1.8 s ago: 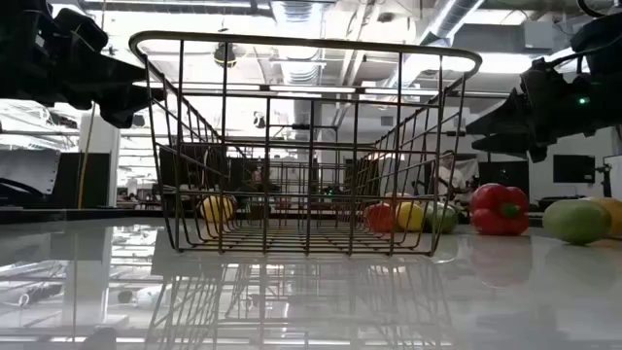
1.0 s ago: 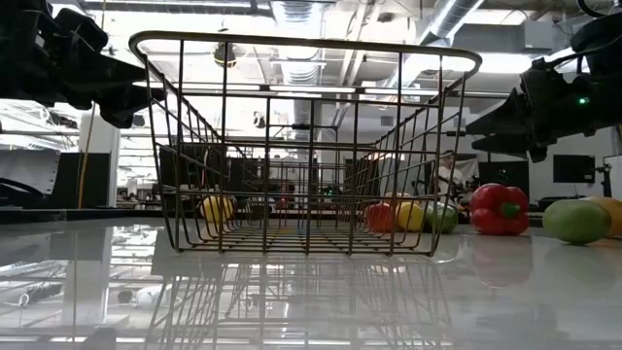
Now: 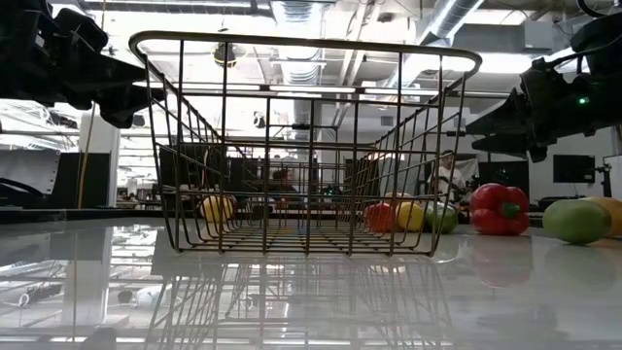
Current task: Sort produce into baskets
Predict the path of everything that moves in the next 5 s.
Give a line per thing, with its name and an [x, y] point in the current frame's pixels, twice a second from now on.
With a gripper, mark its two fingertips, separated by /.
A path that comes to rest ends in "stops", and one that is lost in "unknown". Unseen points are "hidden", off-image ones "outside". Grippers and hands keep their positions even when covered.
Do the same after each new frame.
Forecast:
robot's left gripper: [165, 95]/[148, 78] [165, 95]/[148, 78] [165, 95]/[148, 78] [166, 90]/[148, 79] [166, 95]/[150, 81] [171, 102]/[169, 82] [182, 126]/[190, 118] [197, 160]/[206, 160] [209, 185]/[217, 189] [221, 176]/[227, 185] [224, 195]/[229, 203]
robot's right gripper: [466, 133]/[473, 149] [466, 134]/[473, 149] [466, 133]/[473, 149] [466, 134]/[473, 149] [466, 134]/[473, 149] [464, 126]/[473, 149] [458, 91]/[464, 112] [450, 85]/[454, 105] [446, 55]/[449, 77] [435, 24]/[434, 48] [433, 30]/[433, 52]

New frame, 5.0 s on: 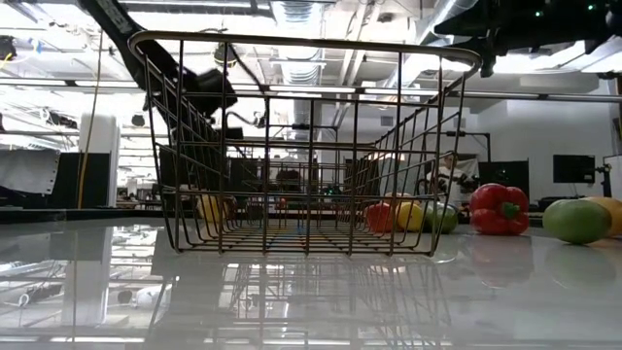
yellow lemon: [211, 207] [190, 209] [192, 208] [195, 207] [218, 181] [256, 136] [291, 114] [318, 179] [330, 209] stops
robot's left gripper: [224, 195]/[229, 203] [211, 202]/[218, 213] [196, 199]/[204, 208] [187, 204]/[194, 215] [190, 198]/[193, 203] [239, 102]/[248, 99] [275, 114]/[287, 110] [237, 133]/[252, 134] [216, 160]/[230, 161] [217, 177]/[230, 179] [218, 204]/[231, 208]
robot's right gripper: [433, 30]/[433, 52] [433, 22]/[433, 43] outside/[434, 13] outside/[434, 6] stops

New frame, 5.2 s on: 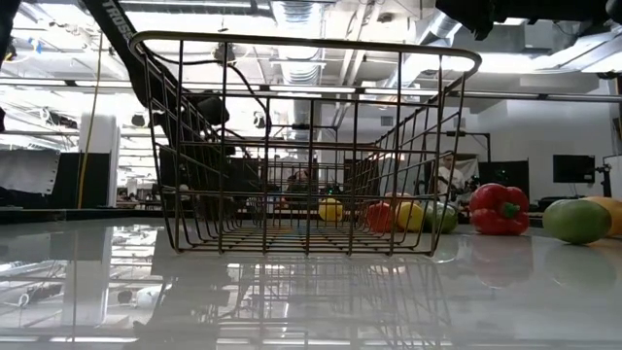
dark avocado: [218, 207] [212, 160] [263, 89] [304, 158] [325, 205] [313, 205] stops
green cucumber: [439, 217] [439, 217] [439, 217] [439, 217] [439, 217] [439, 217] [440, 217] [442, 217] [446, 217] [452, 217] [455, 212]
red bell pepper: [499, 209] [499, 209] [499, 209] [499, 209] [499, 209] [499, 209] [499, 209] [499, 209] [502, 209] [509, 209] [516, 209]
robot's left gripper: [213, 201]/[225, 205] [218, 142]/[230, 143] [266, 91]/[278, 82] [286, 112]/[303, 102] [278, 69]/[293, 59] [240, 22]/[251, 4] [245, 20]/outside [237, 18]/outside [232, 20]/outside [231, 24]/outside [229, 28]/outside
robot's right gripper: outside/[435, 4] outside/[435, 5] outside/[435, 3] [423, 11]/[423, 28] [400, 112]/[407, 122] [432, 166]/[443, 170] [420, 208]/[436, 208] [432, 218]/[444, 217] [434, 195]/[441, 197] [431, 198]/[440, 200] [443, 213]/[453, 214]

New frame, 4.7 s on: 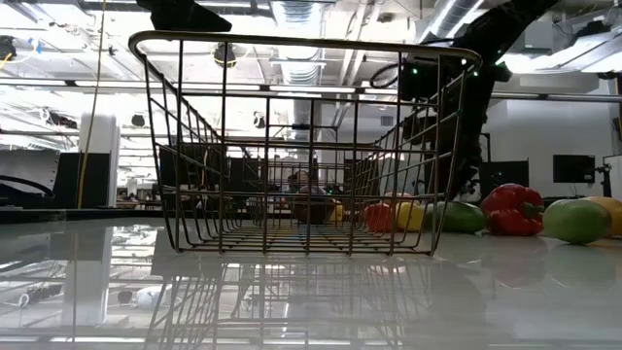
green cucumber: [454, 217] [456, 208] [444, 180] [399, 111] [351, 52] [335, 37] [328, 200] [331, 210] stops
yellow corn cob: [410, 216] [410, 216] [410, 216] [410, 216] [410, 216] [410, 216] [410, 216] [410, 216] [414, 216] [422, 203] [427, 167]
robot's left gripper: [230, 27]/outside [228, 29]/[233, 2] [228, 30]/[233, 3] [228, 30]/[233, 3] [228, 30]/[233, 3] [229, 33]/[236, 8] [229, 34]/[235, 9] stops
robot's right gripper: [433, 204]/[446, 207] [446, 216]/[455, 216] [432, 175]/[439, 173] [378, 97]/[383, 101] [352, 41]/[351, 55] [342, 17]/[337, 41] [387, 98]/[390, 101] [412, 165]/[423, 166] [401, 212]/[416, 211] [415, 219]/[423, 217] [431, 187]/[436, 183]

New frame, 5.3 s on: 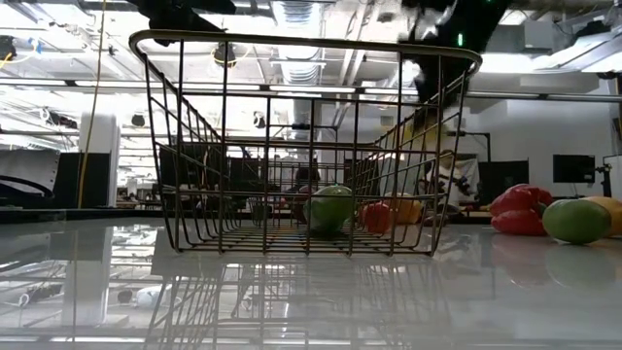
dark avocado: [313, 205] [313, 205] [313, 205] [313, 205] [313, 205] [313, 205] [319, 204] [333, 200] [331, 199] [297, 205] [290, 206]
green cucumber: [330, 209] [329, 210] [331, 213] [362, 214] [361, 214] [361, 214] [365, 214] [373, 214] stops
yellow corn cob: [420, 126] [324, 127] [260, 204] [293, 215] [297, 215] [301, 216] [310, 217] [327, 219] [333, 220] stops
long red chili pepper: [376, 217] [376, 217] [376, 217] hidden hidden hidden hidden [423, 193] [422, 184] [416, 189] [417, 197]
brass wire basket: [304, 146] [304, 146] [304, 146] [304, 146] [304, 146] [304, 146] [312, 143] [331, 138] [339, 135] stops
dark wire basket: [299, 193] [299, 193] [299, 193] [299, 193] [299, 193] [299, 193] [305, 190] [319, 183] [324, 181] [305, 185] [305, 186]
robot's left gripper: [227, 38]/[234, 14] [228, 41]/[235, 17] [227, 43]/[234, 19] [227, 41]/[235, 18] [226, 42]/[235, 21] [226, 42]/[235, 22] [227, 42]/[234, 21] [226, 44]/[233, 24] [226, 44]/[234, 23] [226, 45]/[234, 23] [259, 71]/[270, 54]
robot's right gripper: [410, 128]/[416, 128] [358, 54]/[352, 76] [401, 99]/[404, 98] [399, 172]/[400, 170] [386, 204]/[385, 199] [384, 203]/[382, 201] [398, 225]/[395, 222] [425, 210]/[423, 209] [431, 180]/[431, 179] [427, 181]/[428, 180] [449, 202]/[444, 199]

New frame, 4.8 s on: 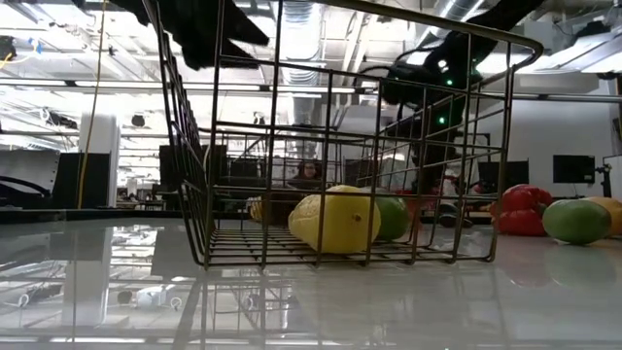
dark avocado: [282, 208] [302, 203] [303, 204] hidden [305, 204] [302, 204] [292, 205] [287, 206] stops
yellow corn cob: [333, 220] [333, 220] [333, 220] [326, 214] [353, 217] [374, 221] stops
long red chili pepper: [408, 203] [431, 189] [427, 96] [336, 112] [285, 192] [289, 221] [283, 222] stops
red bell pepper: [522, 210] [522, 210] [522, 210] [522, 210] [522, 210] [522, 210] [522, 210] [522, 210] [522, 210] [526, 210] [543, 208]
orange carrot: [402, 213] [406, 215] [406, 215] [406, 215] [406, 215] [406, 215] [406, 215] [406, 215] [409, 216] [419, 214] [440, 201]
dark wire basket: [294, 188] [321, 184] [321, 185] [322, 186] [322, 186] [318, 186] [309, 186] [305, 187] stops
robot's left gripper: [257, 62]/[265, 41] [256, 73]/[265, 55] [239, 53]/[245, 28] [239, 50]/[245, 25] [236, 55]/[241, 31] [231, 54]/[222, 20] [232, 54]/[224, 24] stops
robot's right gripper: [417, 201]/[417, 199] [454, 183]/[450, 182] [496, 113]/[490, 121] outside/[369, 28] [416, 107]/[408, 109] [415, 164]/[414, 159] [389, 151]/[385, 151] [412, 196]/[404, 194] [413, 225]/[401, 220] [418, 229]/[414, 227] [483, 181]/[477, 181]

